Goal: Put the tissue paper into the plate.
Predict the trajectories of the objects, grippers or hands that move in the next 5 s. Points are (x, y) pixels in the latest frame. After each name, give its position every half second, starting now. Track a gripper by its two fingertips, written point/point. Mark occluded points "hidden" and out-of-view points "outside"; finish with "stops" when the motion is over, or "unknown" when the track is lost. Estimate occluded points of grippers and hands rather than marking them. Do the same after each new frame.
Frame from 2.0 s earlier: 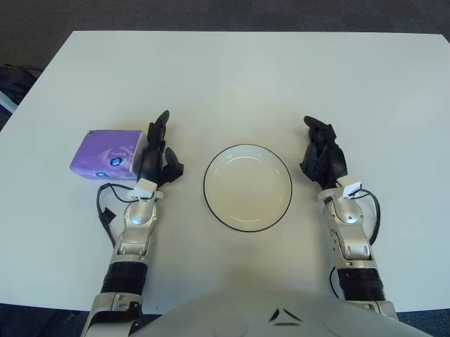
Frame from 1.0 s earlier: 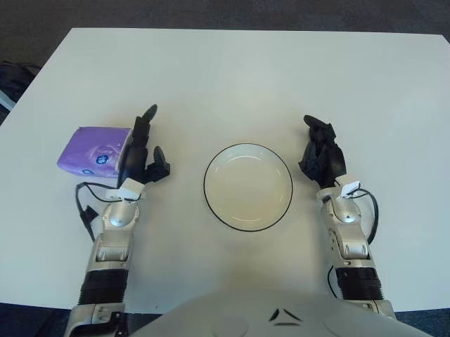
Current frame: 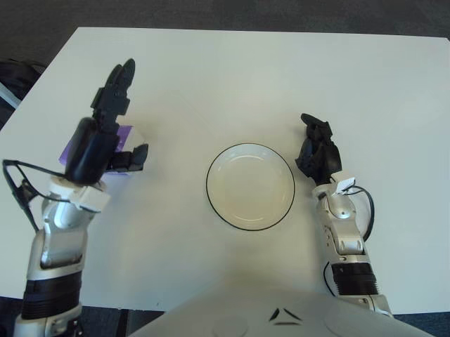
purple tissue pack: (102, 150) (94, 153) (101, 151) (97, 152) (97, 152) (97, 152) (97, 152) (97, 152) (97, 152) (96, 152) (92, 150)
left gripper: (146, 145)/(132, 60) (124, 145)/(105, 46) (82, 158)/(79, 67) (84, 149)/(92, 71) (83, 157)/(108, 87) (86, 162)/(115, 96) (88, 167)/(122, 104) (89, 171)/(128, 112) (94, 175)/(131, 120) (99, 178)/(130, 127) (98, 178)/(127, 128)
right gripper: (308, 140)/(302, 115) (301, 138)/(295, 114) (302, 138)/(296, 115) (299, 137)/(292, 113) stops

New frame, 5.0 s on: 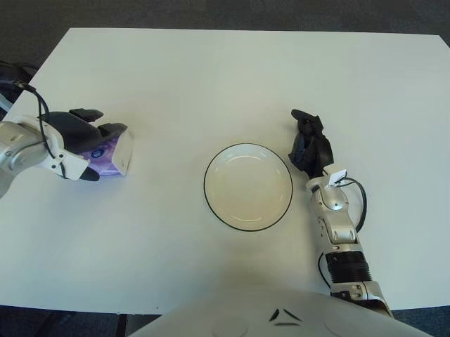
purple tissue pack: (92, 150) (84, 153) (86, 152) (92, 148) (98, 143) (98, 143) (104, 138) (136, 101) (174, 93) (214, 108) (245, 137)
left gripper: (98, 178)/(127, 128) (86, 171)/(105, 120) (92, 171)/(108, 119) (101, 166)/(116, 119) (109, 160)/(124, 119) (110, 159)/(126, 118) (115, 154)/(131, 114) (148, 122)/(165, 74) (182, 119)/(207, 71) (213, 134)/(248, 88) (235, 161)/(284, 121)

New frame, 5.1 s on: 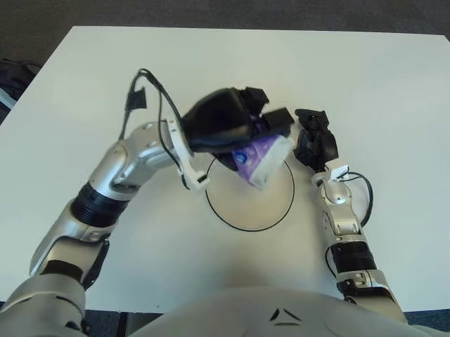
purple tissue pack: (248, 145) (257, 162) (252, 165) (250, 170) (248, 178) (248, 181) stops
left gripper: (237, 169)/(289, 131) (240, 182)/(301, 145) (233, 183)/(299, 157) (234, 184)/(295, 154) (237, 185)/(292, 150) (236, 185)/(293, 145) (235, 184)/(295, 141) (233, 184)/(297, 136) (225, 173)/(278, 120) (219, 159)/(262, 101) (202, 137)/(225, 80)
right gripper: (303, 130)/(296, 112) (302, 128)/(295, 108) (300, 128)/(293, 108) (300, 128)/(294, 108) (299, 128)/(294, 107) (304, 129)/(299, 106) (310, 130)/(304, 104) (316, 131)/(309, 102) (312, 129)/(306, 107) (310, 129)/(303, 109) (309, 130)/(302, 111)

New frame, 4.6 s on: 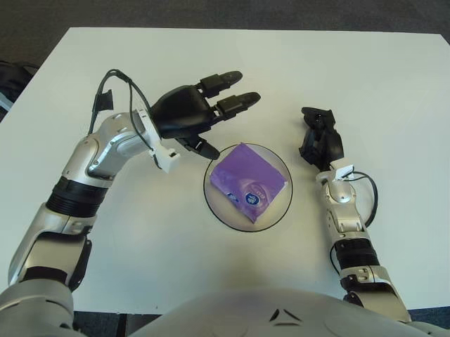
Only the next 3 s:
left gripper: (218, 157)/(259, 97) (198, 132)/(217, 76) (183, 124)/(184, 76) (175, 138)/(167, 105) (174, 133)/(167, 101) stops

